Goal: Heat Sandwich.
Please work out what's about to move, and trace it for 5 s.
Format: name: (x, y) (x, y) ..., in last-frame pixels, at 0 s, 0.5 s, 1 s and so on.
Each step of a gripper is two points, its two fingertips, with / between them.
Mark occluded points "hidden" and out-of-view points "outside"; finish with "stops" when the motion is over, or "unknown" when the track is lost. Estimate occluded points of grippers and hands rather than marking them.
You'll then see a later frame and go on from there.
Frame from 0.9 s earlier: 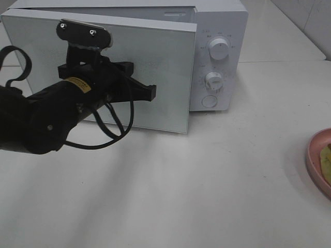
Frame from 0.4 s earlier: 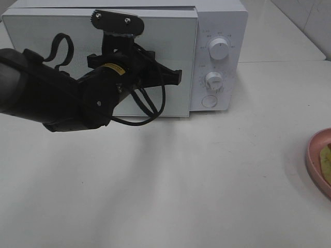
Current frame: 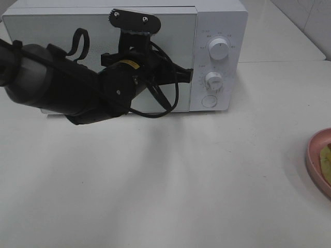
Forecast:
black robot gripper: (157, 54)/(163, 55) (158, 54)/(164, 55) (149, 60)/(155, 61) (167, 124)/(174, 124) (154, 160)/(161, 156) (79, 136)/(86, 129) outside outside outside outside outside

